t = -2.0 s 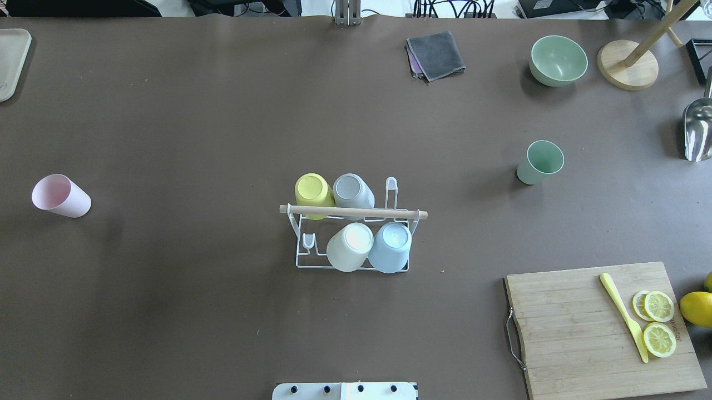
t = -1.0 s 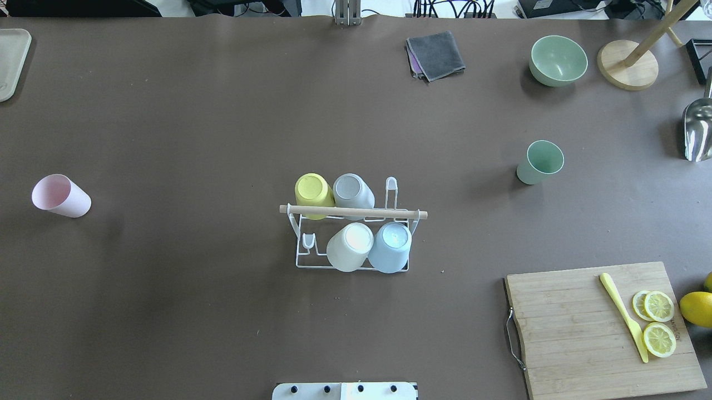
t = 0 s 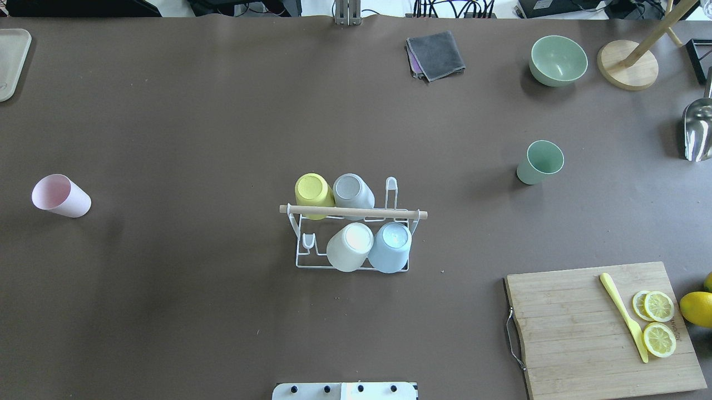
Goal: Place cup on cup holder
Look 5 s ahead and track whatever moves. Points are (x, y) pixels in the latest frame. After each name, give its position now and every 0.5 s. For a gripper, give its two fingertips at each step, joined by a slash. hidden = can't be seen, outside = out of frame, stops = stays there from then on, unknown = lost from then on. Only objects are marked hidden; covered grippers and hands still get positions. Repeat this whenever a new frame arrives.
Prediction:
robot's left gripper: outside outside outside outside outside outside outside/(17, 113) (17, 112)/(57, 124) (36, 135)/(75, 145) (63, 158)/(100, 170) (57, 170)/(91, 186)
robot's right gripper: outside outside outside (641, 172)/(683, 151) (591, 145)/(629, 122) (543, 137)/(578, 112) (510, 156)/(537, 128) (515, 167)/(531, 134) (515, 169)/(527, 135) (519, 168)/(526, 135) (524, 175)/(531, 142)

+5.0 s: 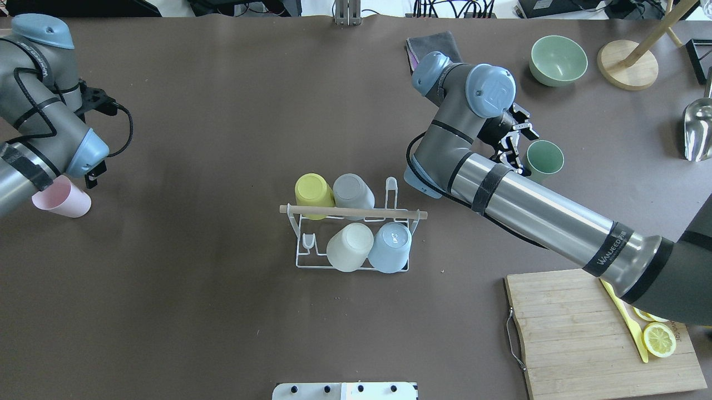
green cup: (541, 162) (541, 162) (543, 162) (550, 164) (555, 165) (559, 168) (565, 172) hidden hidden hidden (597, 137)
robot's left gripper: (56, 171)/(90, 186) (57, 173)/(91, 189) (63, 176)/(97, 193) (61, 187)/(96, 203) (61, 194)/(95, 211) (58, 197)/(91, 214) (56, 199)/(89, 217) (54, 201)/(87, 219) (54, 205)/(80, 220) (47, 204)/(69, 219) (25, 186)/(46, 202)
robot's right gripper: (525, 176)/(532, 143) (530, 187)/(537, 154) (536, 191)/(542, 158) (544, 193)/(550, 160) (548, 195)/(553, 162) (552, 197)/(558, 163) (558, 191)/(562, 166) (583, 171)/(585, 145) (607, 154)/(615, 129) (596, 149)/(605, 126) (579, 152)/(587, 133)

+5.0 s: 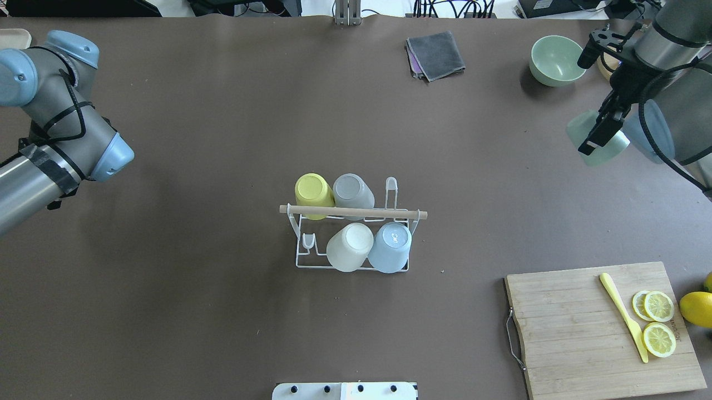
pink cup: hidden hidden hidden (66, 94) (133, 78) (187, 88) (187, 102) (200, 102) (234, 113) (258, 149) (279, 205)
green cup: (597, 137) (587, 135) (562, 134) (536, 127) (470, 116) (389, 143) (375, 163) (387, 154) (392, 155) (392, 157) (394, 160)
robot's left gripper: (22, 182)/(43, 198) (10, 142)/(33, 159) (44, 101)/(73, 117) (91, 75)/(119, 87) (149, 65)/(175, 74) (197, 75)/(219, 84) (201, 92)/(216, 106) (213, 82)/(227, 101) (245, 89)/(261, 109) (280, 127)/(298, 149) (289, 171)/(305, 199)
robot's right gripper: (578, 152)/(585, 133) (565, 152)/(567, 130) (547, 151)/(541, 126) (522, 139)/(513, 107) (454, 135)/(455, 97) (374, 159)/(378, 119) (360, 180)/(363, 141) (372, 168)/(376, 130) (377, 168)/(382, 132) (378, 171)/(383, 135) (379, 175)/(383, 139)

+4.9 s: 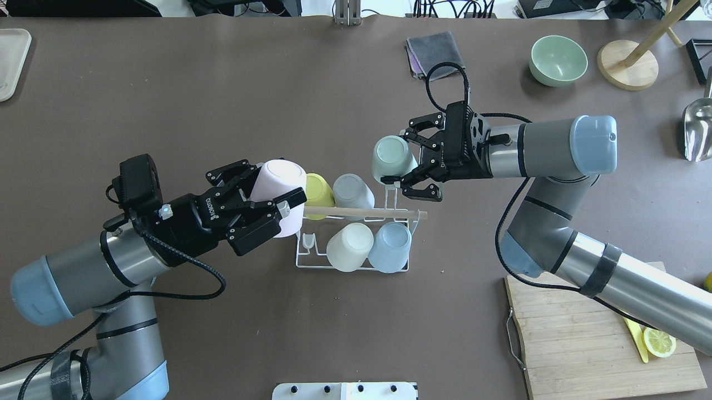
pink cup: (278, 198) (282, 239) (296, 254) (304, 258) (297, 238) (300, 237) (307, 231) (305, 224) (305, 225) (306, 234) (308, 243)
green cup: (395, 160) (392, 161) (393, 162) (389, 163) (388, 166) (387, 171) (390, 181) stops
robot's left gripper: (290, 164)/(306, 191) (295, 209)/(310, 240) (308, 221)/(323, 253) (316, 228)/(332, 258) (304, 204)/(325, 235) (309, 206)/(330, 236) (315, 200)/(336, 229) (311, 193)/(333, 221) (312, 192)/(333, 220) (310, 197)/(332, 227) (301, 202)/(329, 241)
robot's right gripper: (379, 174)/(384, 139) (377, 175)/(381, 139) (378, 176)/(383, 141) (375, 177)/(380, 141) (373, 179)/(379, 144) (373, 183)/(379, 148) (375, 194)/(383, 147) (376, 194)/(384, 148) (378, 190)/(386, 145) (403, 177)/(409, 136) (459, 150)/(466, 118)

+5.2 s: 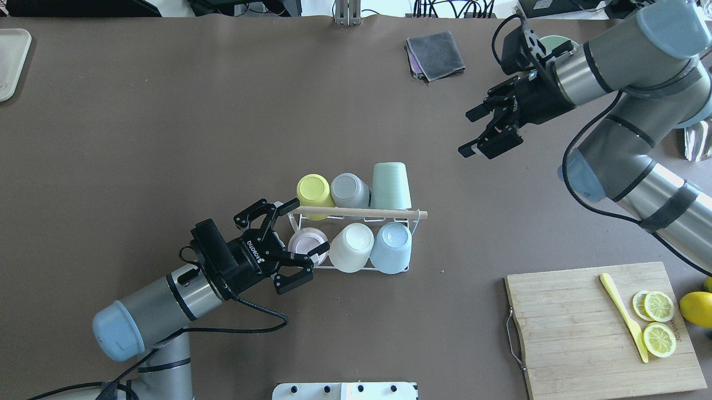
robot's left gripper: (302, 197)/(330, 238) (287, 156)/(319, 197) (231, 91)/(268, 128) (146, 44)/(187, 76) (87, 71)/(128, 99) (15, 100)/(61, 119) outside outside outside outside outside
robot's right gripper: (485, 141)/(494, 113) (526, 138)/(543, 120) (566, 137)/(598, 125) (703, 141)/outside outside outside outside outside outside outside outside

